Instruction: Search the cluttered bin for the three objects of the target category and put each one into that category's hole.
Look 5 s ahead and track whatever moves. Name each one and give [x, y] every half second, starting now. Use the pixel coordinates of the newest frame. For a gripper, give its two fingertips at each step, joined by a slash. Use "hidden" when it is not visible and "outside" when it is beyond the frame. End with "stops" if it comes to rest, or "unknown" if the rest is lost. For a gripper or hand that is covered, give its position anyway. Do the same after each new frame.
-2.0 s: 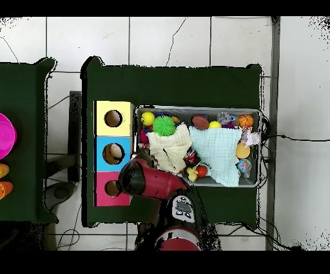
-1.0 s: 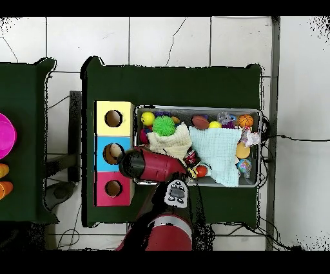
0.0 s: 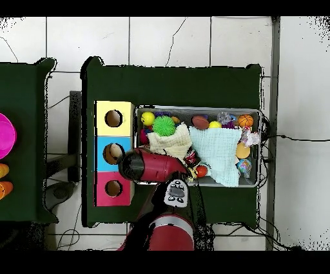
gripper: [146, 152]/[155, 154] [146, 152]/[155, 154] [146, 152]/[154, 154] [153, 154]/[153, 154] [153, 154]/[153, 154] [152, 155]/[152, 155] [150, 161]/[150, 161] [149, 165]/[149, 165] [147, 167]/[148, 167] [143, 165]/[152, 167] [142, 164]/[152, 166]

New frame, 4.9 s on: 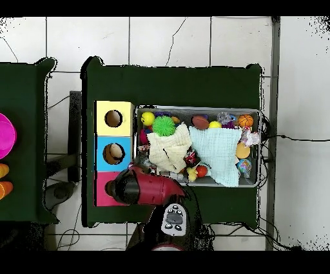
gripper: [143, 164]/[152, 165] [142, 163]/[151, 165] [142, 163]/[152, 165] [142, 163]/[151, 164] [151, 159]/[160, 161] [148, 160]/[157, 162] [147, 161]/[153, 162] [149, 160]/[151, 161] [148, 160]/[151, 160] [144, 165]/[146, 166] [145, 163]/[145, 163]

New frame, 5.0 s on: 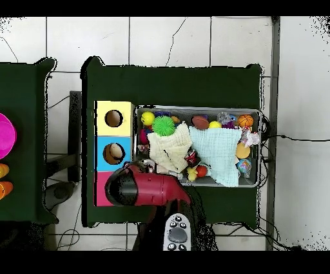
gripper: [144, 164]/[144, 164] [158, 157]/[158, 157] [161, 156]/[161, 156] [151, 151]/[151, 151] [144, 151]/[153, 152] [142, 151]/[152, 152] [144, 153]/[154, 154] [149, 158]/[158, 159] [153, 158]/[162, 159] stops

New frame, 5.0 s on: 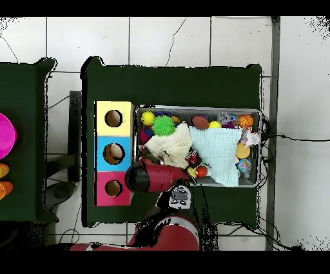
cream cloth: [170, 146] [169, 145] [169, 145] [170, 145] [178, 146] [185, 147] stops
gripper: [153, 156]/[162, 157] [155, 155]/[155, 155] [155, 155]/[155, 155] [156, 158]/[156, 158] [181, 157]/[181, 157] [191, 159]/[191, 159] [188, 158]/[188, 158] [191, 157]/[191, 157] [186, 155]/[196, 157] [186, 154]/[195, 155] [179, 154]/[189, 156]

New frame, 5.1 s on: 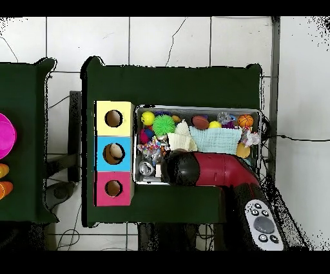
gripper: [178, 155]/[188, 156] [164, 152]/[174, 152] [150, 151]/[160, 150] [152, 151]/[162, 151] [157, 151]/[167, 151] [158, 146]/[168, 147] [158, 146]/[168, 147] [160, 147]/[170, 148] [161, 148]/[170, 150] [157, 149]/[167, 151] [143, 152]/[152, 153]

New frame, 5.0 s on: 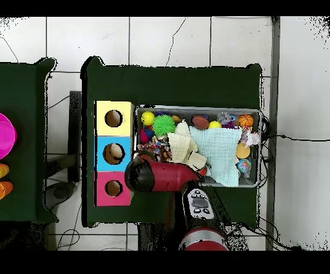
gripper: [143, 152]/[153, 153] [141, 153]/[150, 154] [142, 155]/[151, 156] [146, 156]/[156, 158] [151, 157]/[160, 158] [153, 161]/[162, 162] [155, 161]/[164, 163] [157, 154]/[166, 157] [154, 150]/[164, 152] [151, 150]/[160, 152] [149, 153]/[159, 155]

